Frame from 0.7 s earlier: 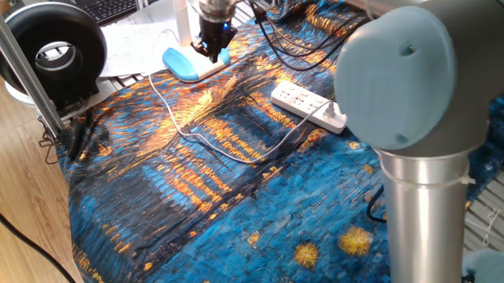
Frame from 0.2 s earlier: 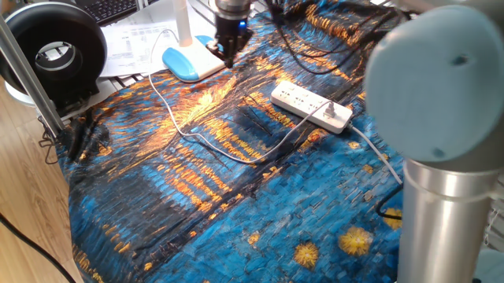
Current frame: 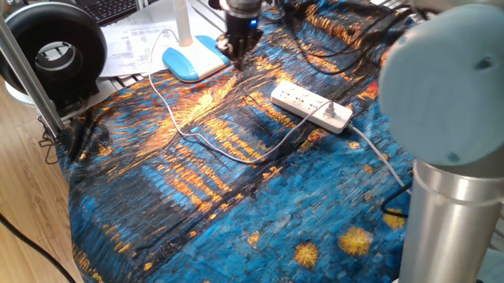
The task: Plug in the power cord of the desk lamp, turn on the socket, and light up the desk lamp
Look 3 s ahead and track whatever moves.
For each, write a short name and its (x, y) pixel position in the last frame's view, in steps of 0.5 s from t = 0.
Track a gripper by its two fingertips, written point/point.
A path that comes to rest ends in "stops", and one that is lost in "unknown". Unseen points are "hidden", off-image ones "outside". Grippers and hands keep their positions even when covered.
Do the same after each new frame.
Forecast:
gripper: (236, 68)/(236, 68) (252, 69)/(253, 69) (260, 67)/(261, 66) (274, 70)/(274, 70) (278, 73)/(278, 73) (270, 70)/(270, 69) (264, 68)/(265, 67)

